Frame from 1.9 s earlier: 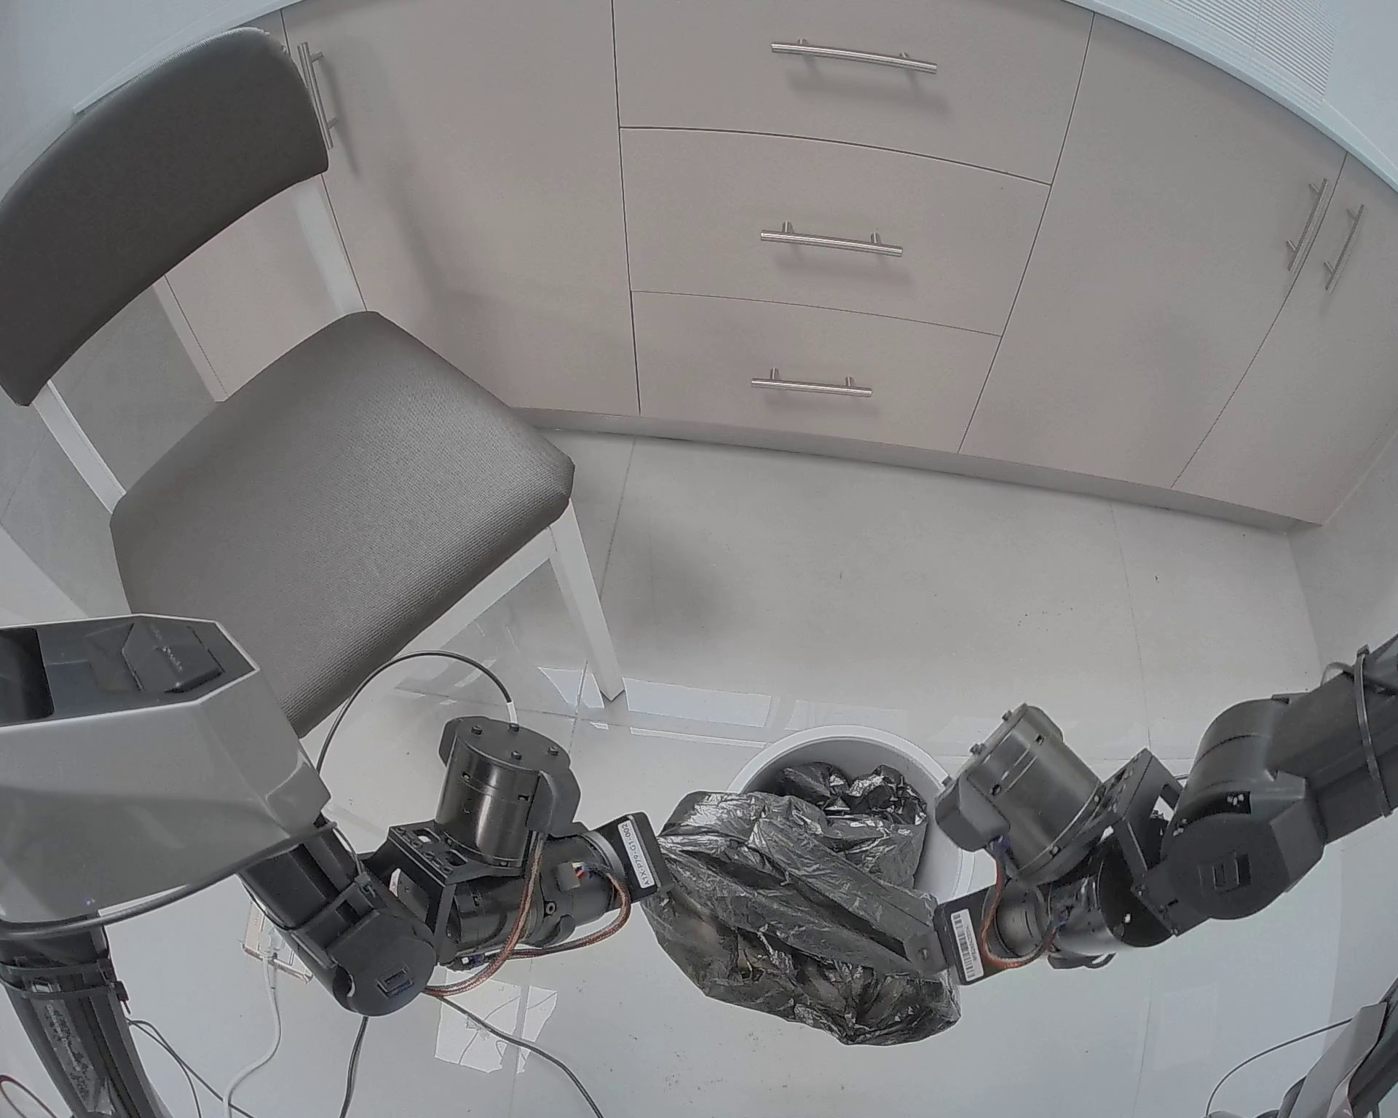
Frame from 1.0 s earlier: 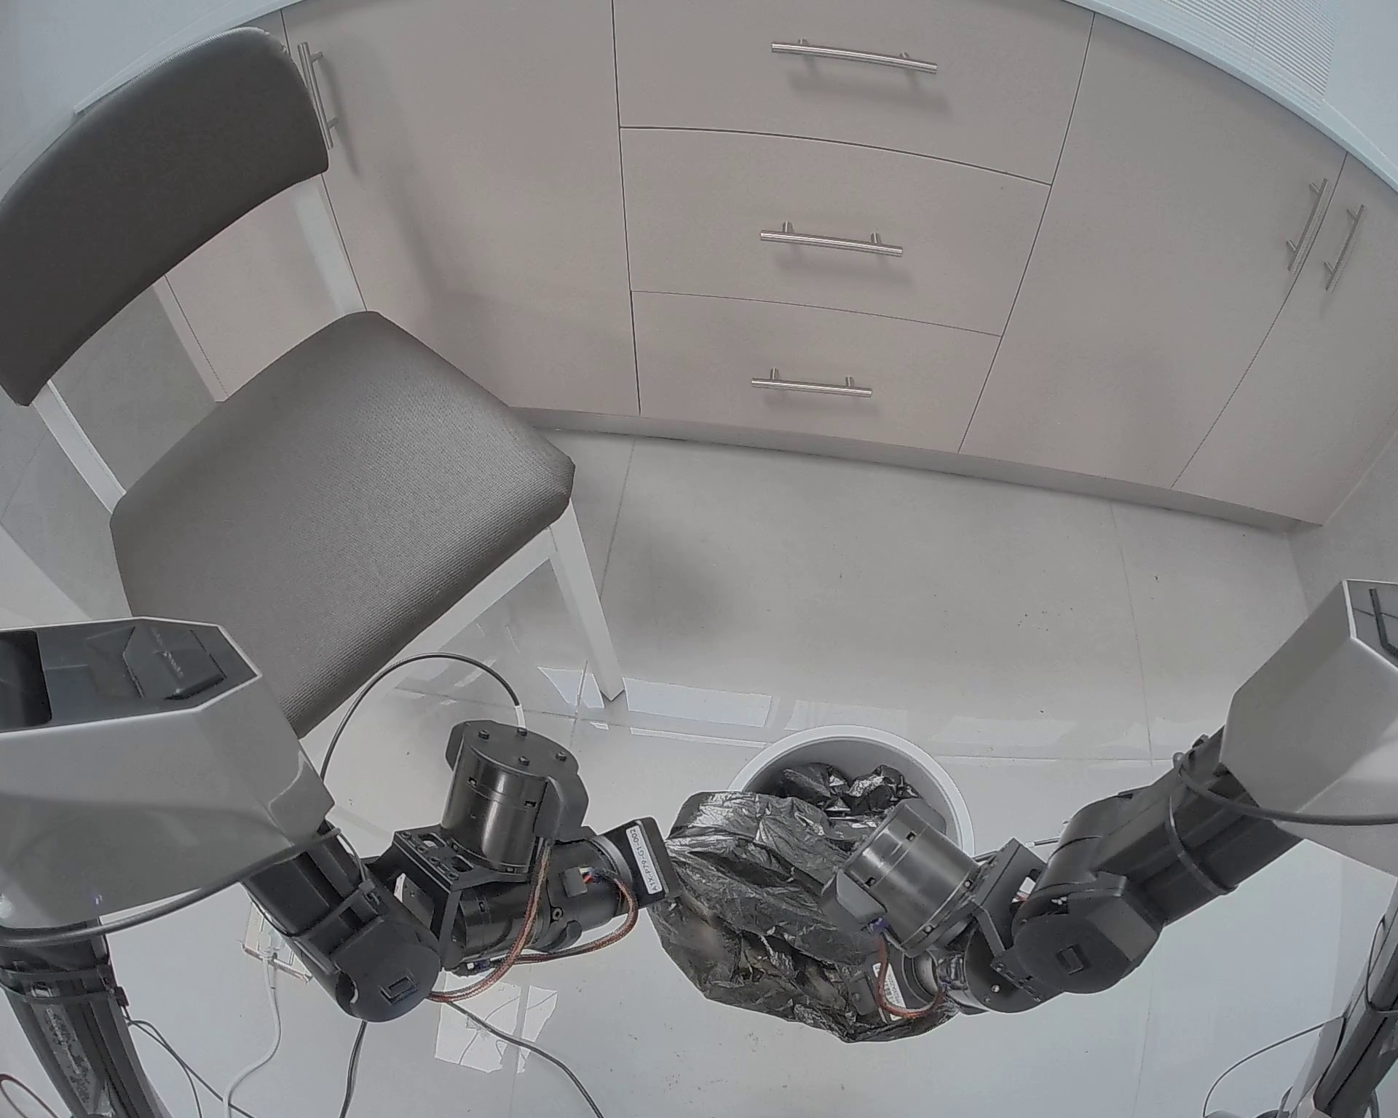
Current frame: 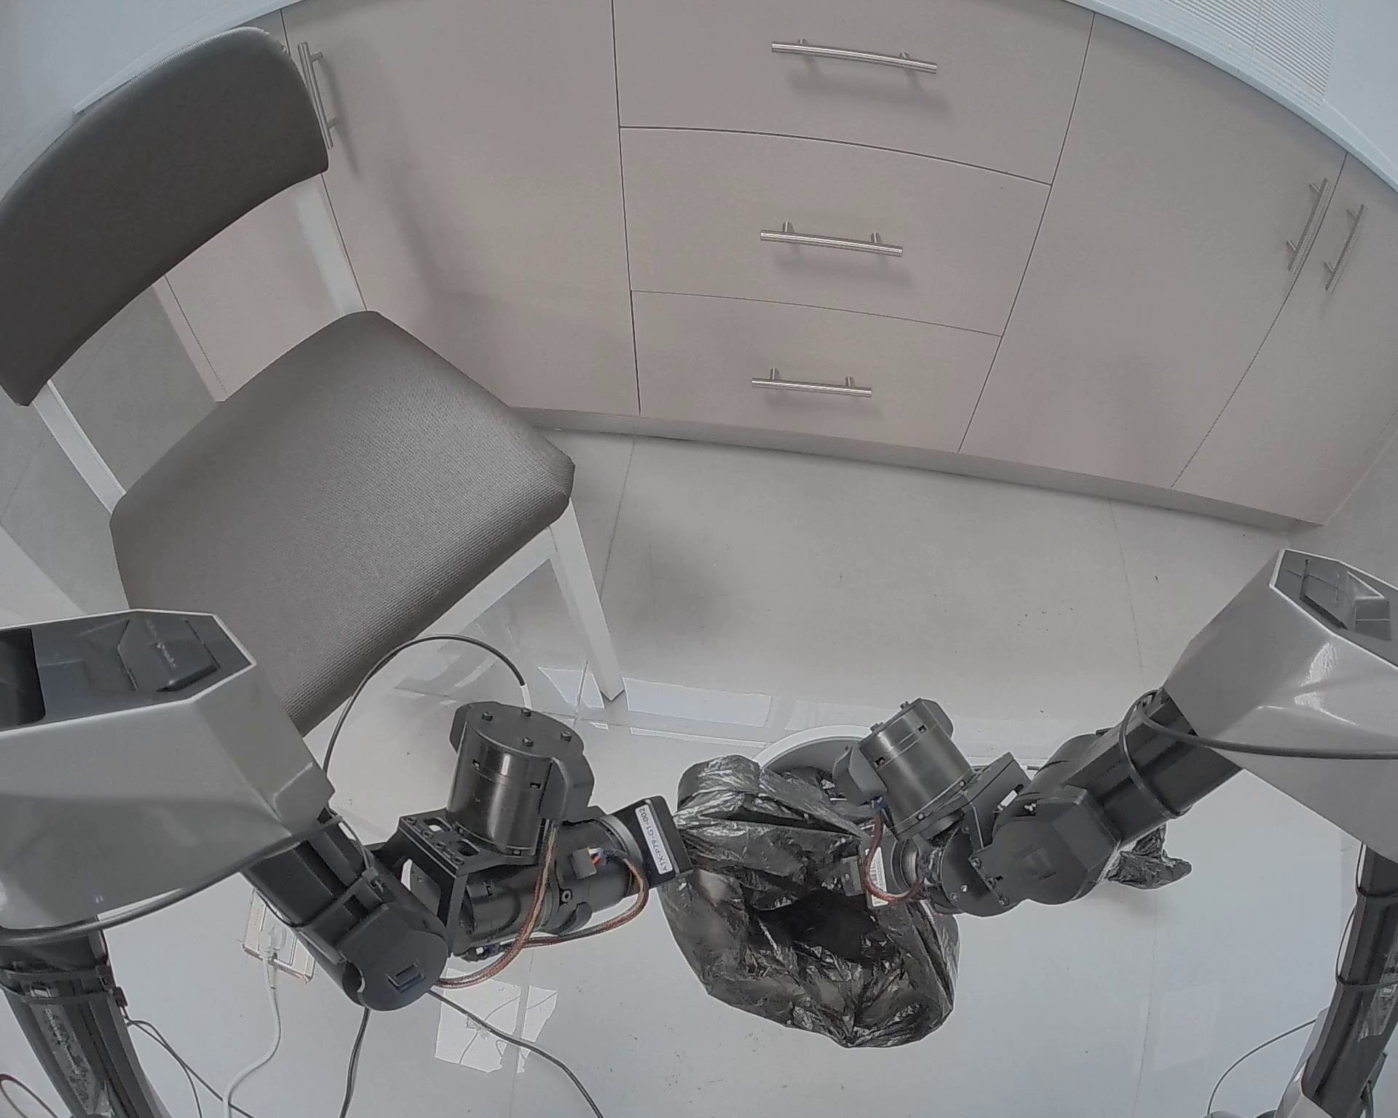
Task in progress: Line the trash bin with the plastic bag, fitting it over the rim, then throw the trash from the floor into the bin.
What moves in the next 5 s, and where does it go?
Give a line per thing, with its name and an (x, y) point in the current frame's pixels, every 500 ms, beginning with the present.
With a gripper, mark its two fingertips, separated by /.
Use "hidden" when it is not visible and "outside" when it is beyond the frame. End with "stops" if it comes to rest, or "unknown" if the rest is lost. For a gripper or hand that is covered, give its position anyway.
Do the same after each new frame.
black plastic bin bag: (810, 902) (818, 888) (826, 873) (834, 860) (839, 858) (846, 857) (854, 854) (856, 852) (882, 828) (882, 834) (882, 863)
round white trash bin: (845, 856) (845, 856) (845, 856) (845, 856) (845, 856) (849, 855) (854, 854) (856, 854) (880, 834) (880, 841) (880, 863)
robot's left gripper: (688, 841)/(693, 839) (718, 807)/(723, 806) (726, 794)/(732, 793) (742, 773)/(748, 773) (745, 769)/(750, 769) (741, 769)/(746, 768) (689, 772)/(788, 766) (667, 767)/(766, 768) (655, 770)/(752, 769) stops
robot's right gripper: (858, 865)/(970, 838) (877, 810)/(988, 794) (902, 786)/(1010, 777) (905, 759)/(1009, 756) (901, 735)/(1000, 734) (893, 732)/(990, 731) (889, 725)/(986, 725) (887, 722)/(984, 723) (881, 709)/(974, 712) (903, 712)/(996, 716) (899, 734)/(995, 735)

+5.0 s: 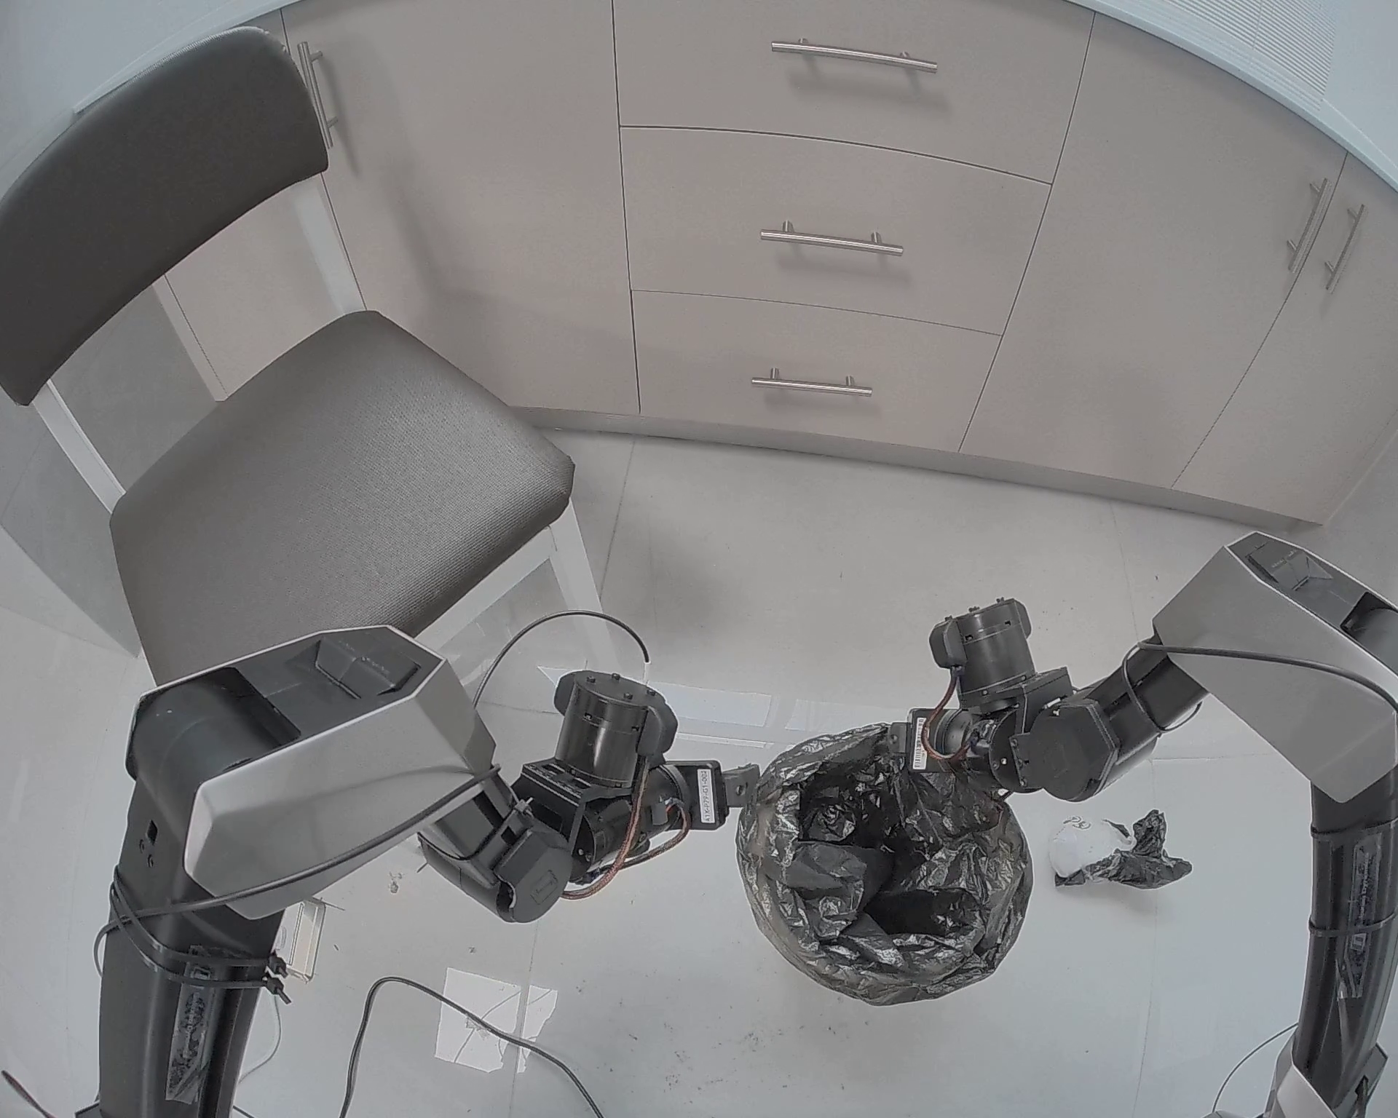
robot's left gripper: (652, 776)/(752, 776) (667, 783)/(770, 784) (680, 794)/(785, 796) (678, 796)/(783, 798) stops
robot's right gripper: (899, 734)/(995, 735) (910, 756)/(1007, 755) (941, 767)/(1036, 767) (971, 755)/(1062, 760) (974, 750)/(1066, 756) (979, 753)/(1070, 759) (990, 765)/(1078, 773) (1002, 795)/(1094, 802) (977, 834)/(1066, 842) (991, 865)/(1079, 872) (996, 795)/(1084, 808)

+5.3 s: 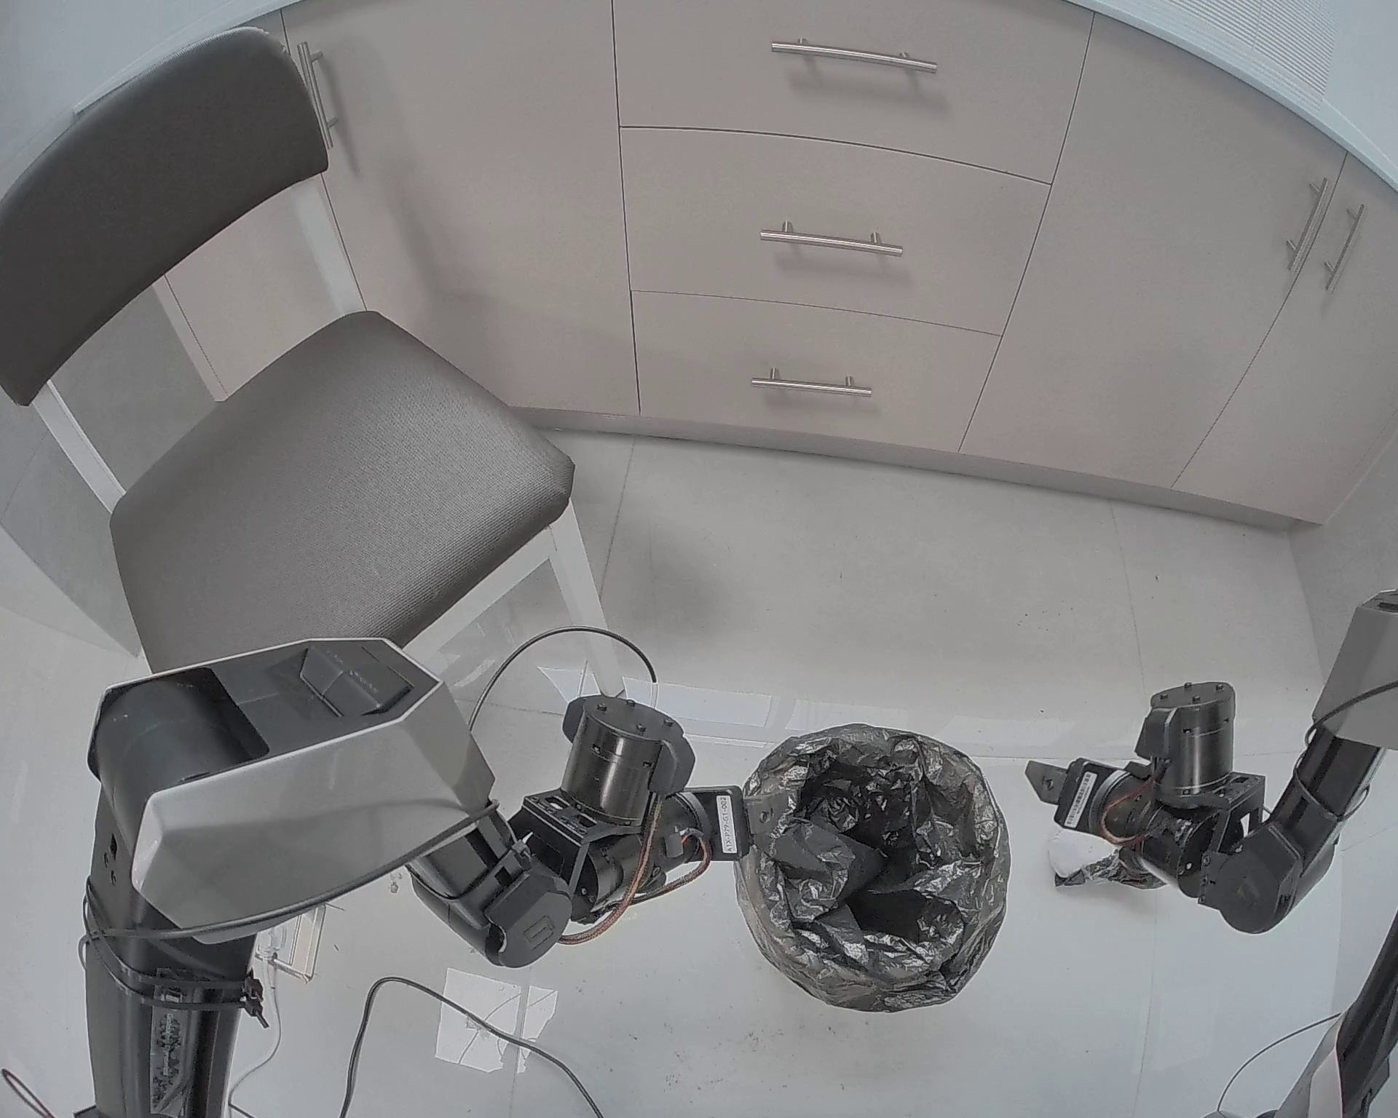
crumpled black and white trash: (1116, 852) (1116, 852) (1116, 852) (1116, 852) (1117, 851) (1117, 860) (1112, 883) (1107, 897) (1097, 926) (1098, 945) (1113, 904)
robot's left gripper: (676, 804)/(781, 801) (674, 837)/(783, 830) (572, 804)/(700, 812) (221, 728)/(339, 729) (9, 861)/(84, 857) outside/(25, 872) outside/(21, 875) outside/(29, 883) outside/(36, 895) (10, 934)/(75, 929) (45, 944)/(124, 954)
robot's right gripper: (1035, 766)/(1121, 787) (1055, 654)/(1131, 692) (1057, 637)/(1126, 670) (1075, 718)/(1144, 710) (1066, 826)/(1124, 792) (1053, 893)/(1105, 856) (1048, 926)/(1102, 892) (1065, 919)/(1089, 906) (1077, 937)/(1081, 936) (1097, 971)/(1101, 971) (1112, 914)/(1116, 913)

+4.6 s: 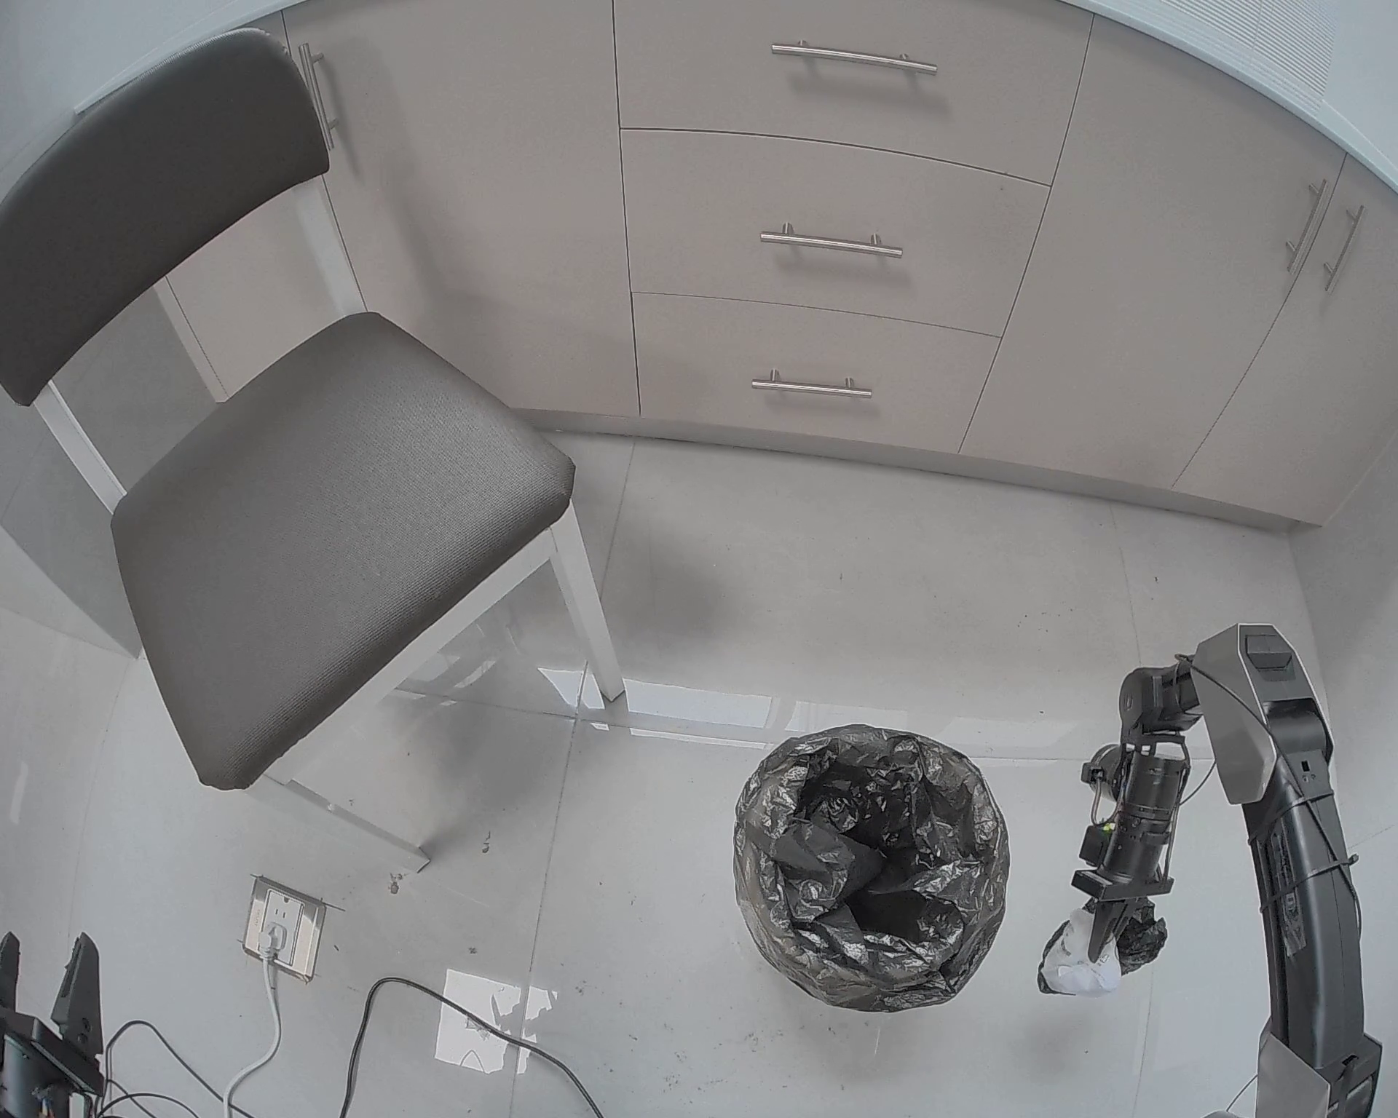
crumpled black and white trash: (1099, 948) (1116, 893) (1120, 842) (1072, 897) (1070, 916) (1073, 917) (1073, 917) (1073, 917) (1076, 922) stops
robot's left gripper: (21, 941)/(92, 941) (50, 943)/(131, 958) (52, 939)/(145, 970) (62, 942)/(146, 969) (63, 945)/(142, 964) stops
robot's right gripper: (1097, 960)/(1101, 959) (1118, 900)/(1122, 900) (1135, 848)/(1139, 847) (1084, 841)/(1088, 839) (1036, 832)/(1040, 830) (1067, 833)/(1119, 818) (1044, 883)/(1121, 862) (1054, 895)/(1127, 874) (1066, 915)/(1138, 893) (1066, 914)/(1136, 897) (1090, 910)/(1120, 904)

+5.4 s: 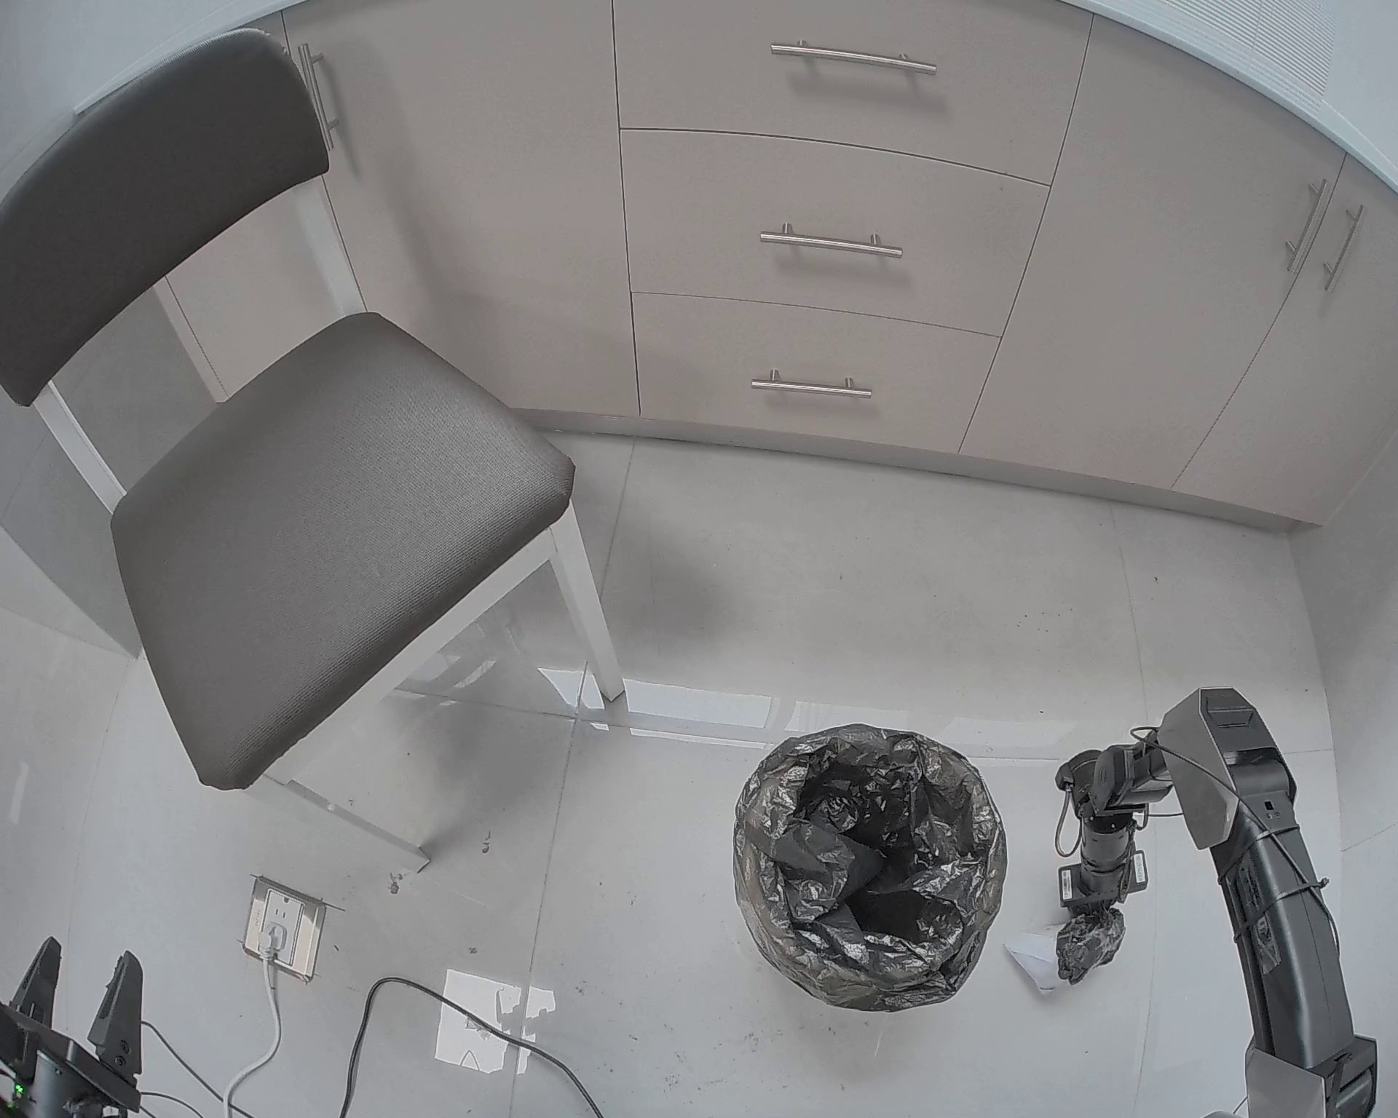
crumpled black and white trash: (1075, 937) (1086, 980) (1107, 952) (1097, 905) (1035, 859) (973, 832) (910, 828) (880, 829) (879, 845) (884, 865) (885, 869)
robot's right gripper: (1101, 914)/(1105, 913) (1117, 951)/(1121, 950) (1140, 922)/(1145, 921) (1136, 872)/(1141, 872) (1083, 828)/(1089, 829) (1027, 803)/(1032, 804) (963, 781)/(969, 781) (932, 783)/(938, 782) (895, 787)/(964, 784) (865, 789)/(981, 781) (847, 802)/(960, 791)

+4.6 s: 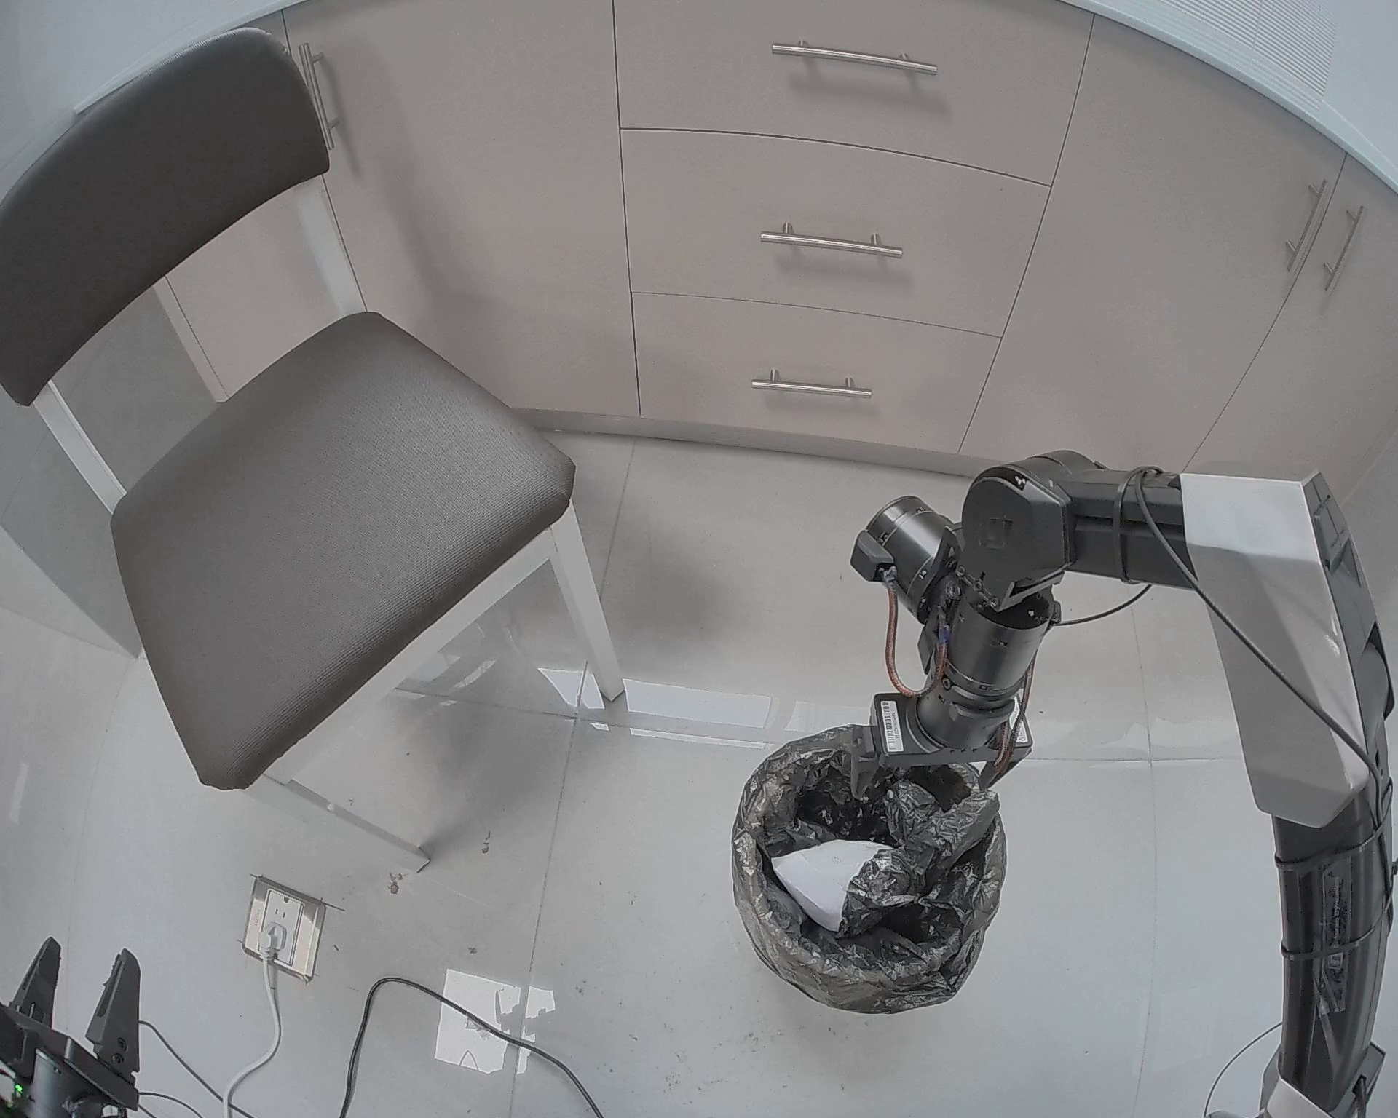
crumpled black and white trash: (885, 869) (885, 869) (885, 869) (882, 873) (864, 888) stops
robot's left gripper: (61, 947)/(133, 957) (60, 947)/(131, 956) (59, 946)/(131, 956) (59, 946)/(130, 955) (57, 947)/(126, 952) (57, 947)/(125, 952) (57, 947)/(126, 952) (57, 947)/(126, 952) (58, 947)/(127, 953) (62, 947)/(133, 957) (93, 941)/(193, 1006)
robot's right gripper: (862, 792)/(978, 784) (856, 804)/(950, 794) (875, 826)/(881, 825) (866, 862)/(872, 860) (864, 888)/(869, 887) (868, 896)/(872, 895) (878, 901)/(883, 900) (878, 848)/(883, 847) (913, 729)/(919, 727) (1083, 580)/(1090, 577) (1395, 544)/outside

